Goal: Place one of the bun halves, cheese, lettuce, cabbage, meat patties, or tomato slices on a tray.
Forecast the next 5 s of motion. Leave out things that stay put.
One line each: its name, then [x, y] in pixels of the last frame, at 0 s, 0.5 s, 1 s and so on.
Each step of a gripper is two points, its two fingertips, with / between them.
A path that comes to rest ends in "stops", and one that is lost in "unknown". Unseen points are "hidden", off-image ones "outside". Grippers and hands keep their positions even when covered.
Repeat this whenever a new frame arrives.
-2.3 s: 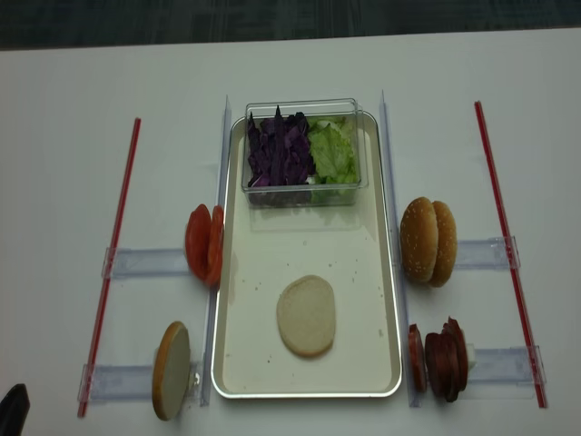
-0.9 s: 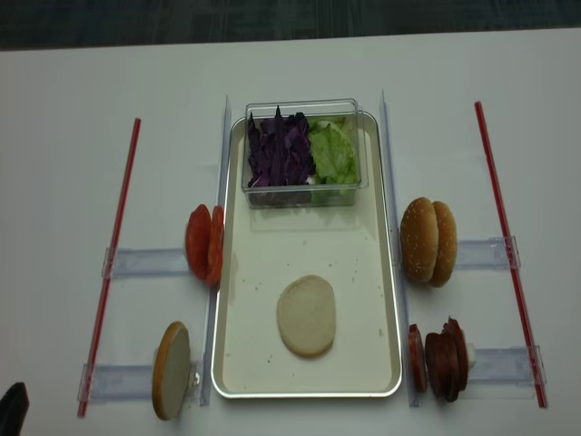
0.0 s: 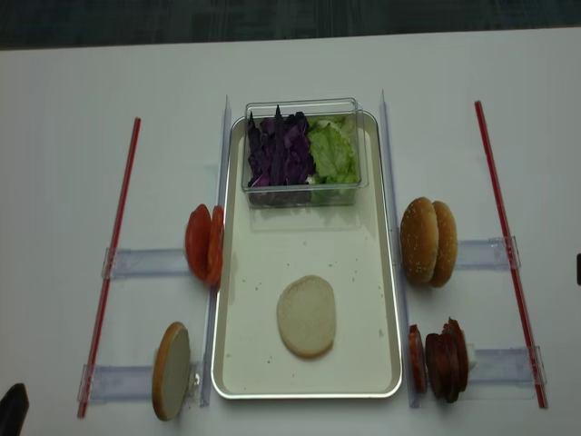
right black gripper: outside outside [534, 151]/[579, 149] [505, 101]/[554, 98] [469, 83]/[512, 78] [414, 107]/[451, 99] [358, 131]/[391, 119] [322, 147]/[352, 134] [322, 157]/[348, 145] [328, 161]/[341, 155] [332, 163]/[337, 160]

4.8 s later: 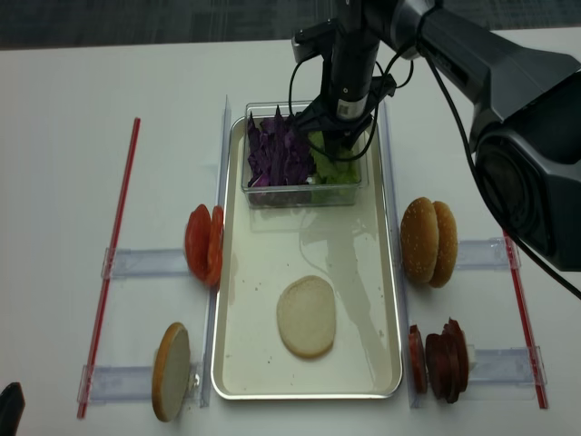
green lettuce leaf: [332, 154] [332, 153] [332, 148] [332, 130] [334, 126] [341, 158] [348, 200] [348, 237] [333, 264] [318, 291] [308, 311]
right black gripper: [331, 163]/[338, 160] [333, 161]/[337, 159] [334, 153]/[339, 151] [330, 133]/[334, 132] [333, 131]/[337, 129] [340, 164]/[345, 162] [348, 206]/[353, 204] [347, 243]/[353, 241] [331, 271]/[337, 268] [315, 298]/[321, 295] [305, 319]/[310, 316]

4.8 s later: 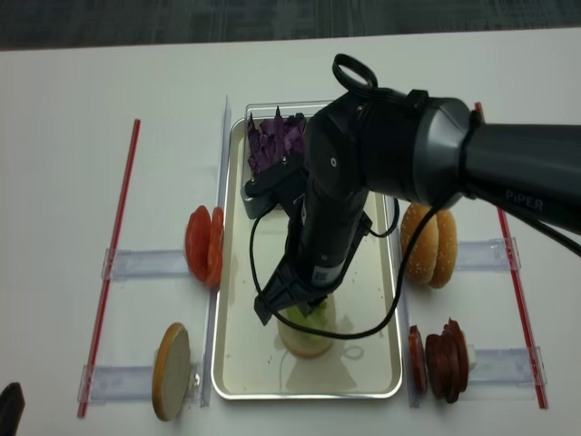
green lettuce leaf: [308, 309] [309, 315] [311, 317] [317, 317] stops
right black gripper: [304, 317]/[310, 313] [306, 324]/[311, 320] [304, 324]/[315, 317] [301, 325]/[326, 309] [299, 324]/[333, 303] [297, 330]/[343, 298] [297, 335]/[350, 296] [304, 322]/[356, 286] [316, 285]/[364, 259] [333, 236]/[378, 219] [370, 183]/[416, 173]

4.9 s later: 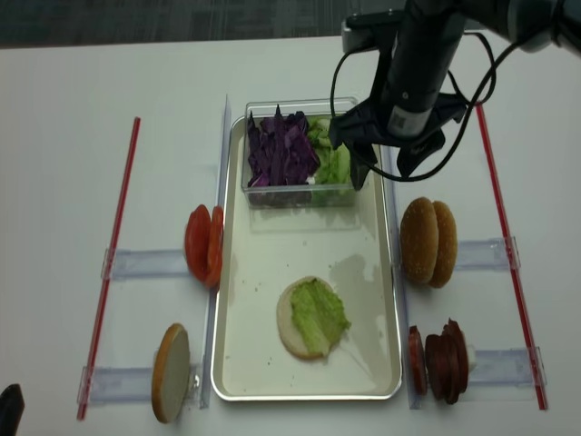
right black gripper: [357, 190]/[404, 178] [410, 161]/[456, 156] [463, 138]/[507, 139] [501, 132]/[547, 136] [506, 150]/[553, 154] [522, 185]/[571, 189] [540, 219]/[579, 223] [560, 272]/[579, 276] [571, 302]/[579, 306] outside outside

